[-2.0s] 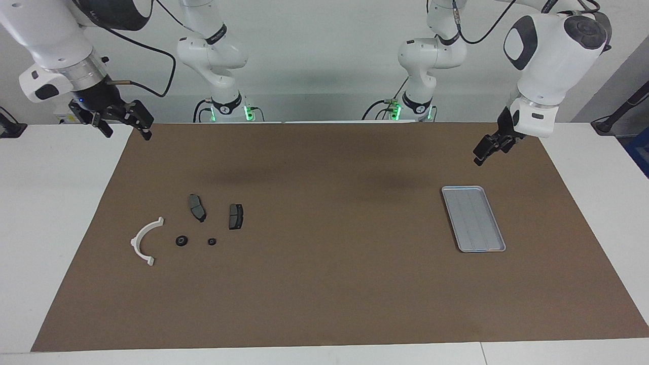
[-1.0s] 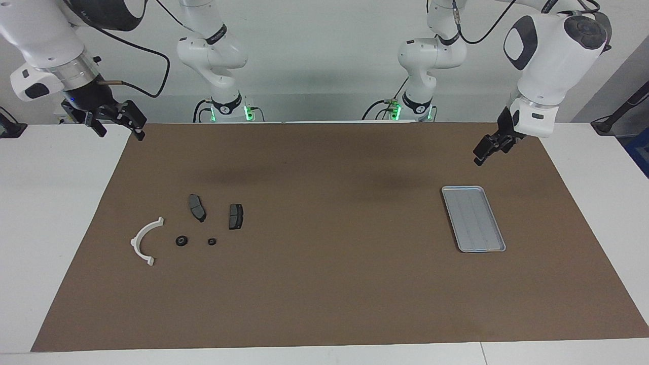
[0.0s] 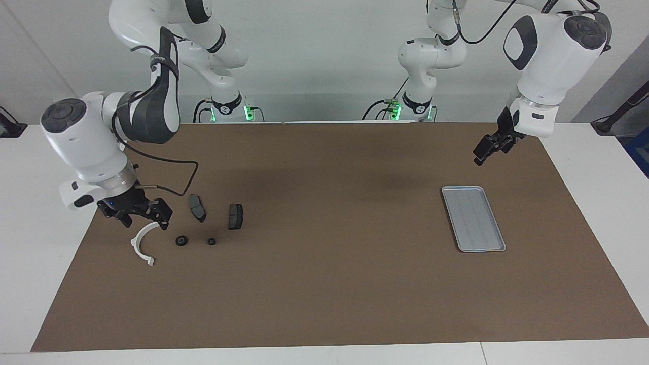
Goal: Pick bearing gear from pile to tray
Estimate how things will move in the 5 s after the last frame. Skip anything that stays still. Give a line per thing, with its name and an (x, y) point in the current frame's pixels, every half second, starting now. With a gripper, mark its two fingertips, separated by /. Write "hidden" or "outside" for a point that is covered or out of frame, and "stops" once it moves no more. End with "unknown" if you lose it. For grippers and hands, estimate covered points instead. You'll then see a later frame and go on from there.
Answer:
larger black bearing gear: (182, 240) (182, 240) (182, 240) (182, 240) (182, 240) (182, 240) (182, 240) (182, 240) (183, 242) (200, 236) (257, 218)
robot's right gripper: (132, 227)/(165, 229) (145, 237)/(176, 239) (156, 241)/(187, 243) (166, 244)/(193, 246) (169, 239)/(195, 241) (170, 240)/(196, 241) (169, 240)/(190, 240) (175, 240)/(186, 240) (177, 242)/(188, 243) (194, 236)/(207, 236) (276, 214)/(288, 210)

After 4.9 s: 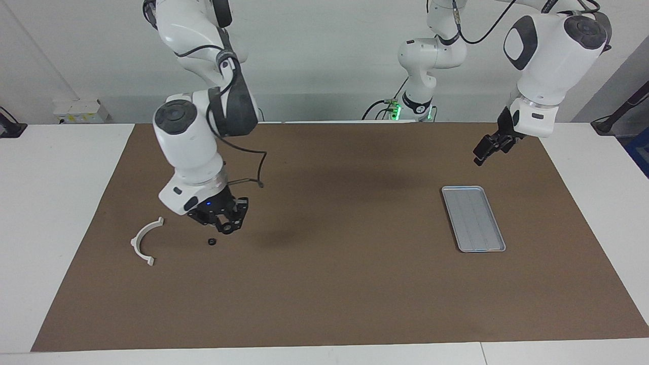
larger black bearing gear: (227, 228) (322, 195) (336, 205) (346, 208) (345, 211) stops
robot's left gripper: (480, 163)/(504, 150) (480, 163)/(504, 150) (480, 163)/(504, 150) (480, 163)/(505, 150) (481, 163)/(505, 150) (479, 163)/(503, 150) (478, 163)/(502, 151) (458, 174)/(481, 161) (398, 200)/(421, 187) (367, 226)/(388, 211) (346, 228)/(368, 214)
robot's right gripper: (250, 221)/(263, 218) (317, 198)/(328, 193) (330, 211)/(340, 207) (341, 211)/(351, 207) (340, 215)/(349, 211) (339, 217)/(350, 212) (337, 218)/(354, 210) (300, 218)/(325, 211) (200, 214)/(225, 214) (186, 222)/(210, 223) (189, 237)/(210, 238)

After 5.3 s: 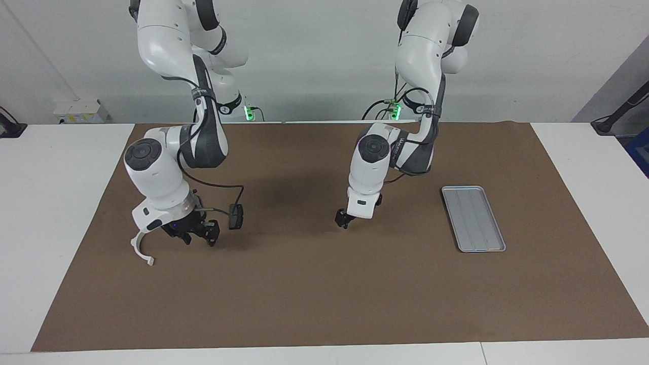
larger black bearing gear: (345, 216) (345, 216) (345, 216) (345, 216) (345, 216) (346, 216) (360, 213) (401, 208) (442, 205) (465, 205) (468, 205)
smaller black bearing gear: (212, 241) (212, 241) (212, 241) (212, 241) (212, 241) (212, 241) (213, 241) (216, 242) (240, 233) (292, 211) (335, 202)
robot's left gripper: (345, 228)/(367, 215) (342, 227)/(363, 215) (338, 223)/(359, 212) (341, 222)/(355, 214) (340, 220)/(352, 214) (341, 219)/(350, 215) (359, 215)/(367, 210) (413, 212)/(422, 207) (447, 210)/(456, 206) (457, 209)/(466, 206) (470, 210)/(479, 208)
robot's right gripper: (190, 243)/(212, 245) (198, 248)/(217, 249) (200, 248)/(221, 249) (206, 244)/(227, 245) (204, 242)/(225, 242) (205, 241)/(224, 241) (209, 242)/(221, 242) (212, 242)/(219, 242) (228, 240)/(236, 239) (292, 206)/(300, 204) (341, 198)/(349, 196)

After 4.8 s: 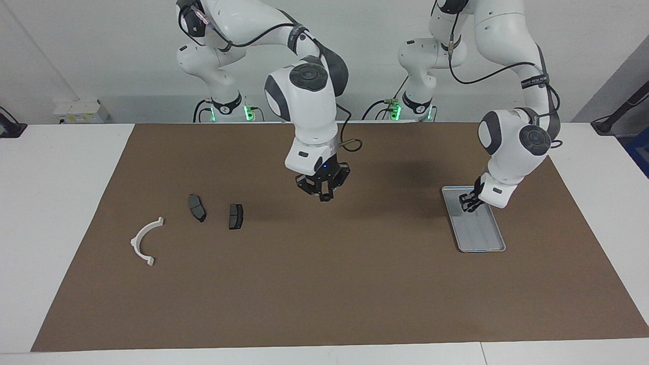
smaller black bearing gear: (326, 198) (348, 207) (354, 215) (352, 221) stops
robot's left gripper: (466, 210)/(475, 207) (466, 208)/(475, 206) (464, 210)/(472, 208) (460, 210)/(477, 205) (460, 213)/(474, 208) (446, 216)/(458, 210) (413, 226)/(425, 220) (384, 230)/(395, 223) (352, 226)/(363, 219) (348, 229)/(357, 223) (349, 230)/(359, 224)
robot's right gripper: (321, 199)/(330, 197) (350, 208)/(357, 205) (350, 216)/(357, 213) (349, 223)/(356, 221) (348, 226)/(355, 224) (343, 228)/(359, 221) (336, 226)/(358, 219) (264, 204)/(293, 200) (150, 182)/(183, 186) (100, 136)/(137, 143) (94, 138)/(128, 144)

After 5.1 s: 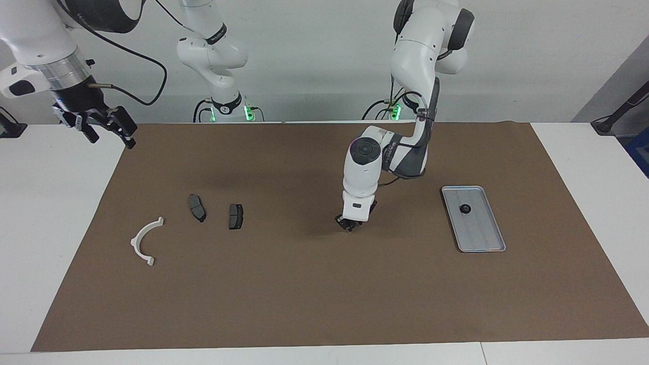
smaller black bearing gear: (352, 224) (352, 224) (351, 225) (358, 226) (410, 229) (450, 229) (473, 229) stops
robot's left gripper: (349, 230)/(359, 224) (349, 231)/(358, 225) (350, 230)/(355, 226) (367, 229)/(372, 225) (422, 230)/(428, 226) (470, 230)/(476, 227) (477, 232)/(483, 229) (477, 232)/(483, 229) (477, 232)/(483, 229) (474, 233)/(494, 222) (494, 196)/(517, 182)
robot's right gripper: (96, 140)/(130, 146) (117, 142)/(154, 145) (119, 143)/(155, 146) (121, 142)/(156, 145) (119, 142)/(155, 145) (119, 140)/(154, 144) (119, 138)/(155, 142) stops

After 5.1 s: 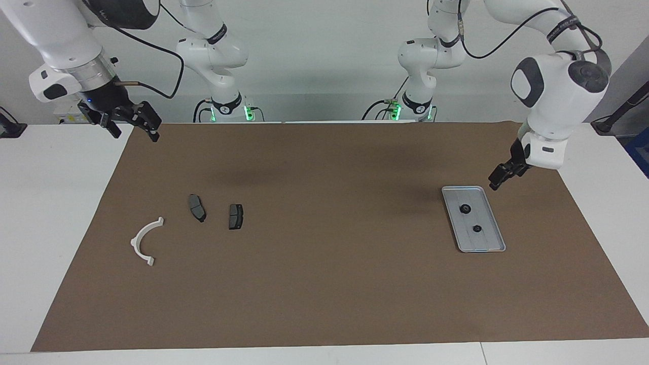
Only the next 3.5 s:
robot's left gripper: (497, 182)/(520, 169) (504, 140)/(532, 132) (495, 150)/(524, 144) (492, 155)/(521, 149) (495, 160)/(523, 153) (490, 161)/(519, 155) (489, 159)/(518, 154) (489, 154)/(519, 149)

